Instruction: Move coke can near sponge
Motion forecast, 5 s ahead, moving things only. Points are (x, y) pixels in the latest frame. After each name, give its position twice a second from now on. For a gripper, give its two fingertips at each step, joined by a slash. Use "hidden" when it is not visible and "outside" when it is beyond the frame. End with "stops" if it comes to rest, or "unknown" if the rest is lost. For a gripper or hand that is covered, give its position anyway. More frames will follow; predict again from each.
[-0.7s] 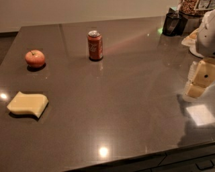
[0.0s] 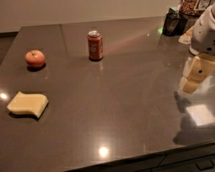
red coke can: (95, 46) (95, 46) (95, 46) (95, 46) (95, 46) (95, 46) (95, 46) (95, 46) (94, 46) (92, 45) (80, 49)
robot gripper: (182, 93)/(180, 40) (161, 83)/(166, 36) (140, 72)/(153, 33) (121, 63)/(139, 30) (102, 59)/(122, 28) (89, 55)/(111, 28) (84, 51)/(105, 29) (85, 48)/(101, 32) (85, 45)/(98, 34) (82, 44)/(94, 34) (71, 50)/(82, 37)

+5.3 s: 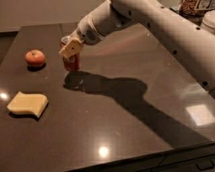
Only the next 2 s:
red coke can: (71, 53) (60, 60) (55, 66) (54, 71) (52, 76)
robot gripper: (61, 55)/(72, 40) (50, 63)/(60, 45) (46, 69)/(55, 50) (44, 75)/(53, 55) (43, 80)/(51, 59)

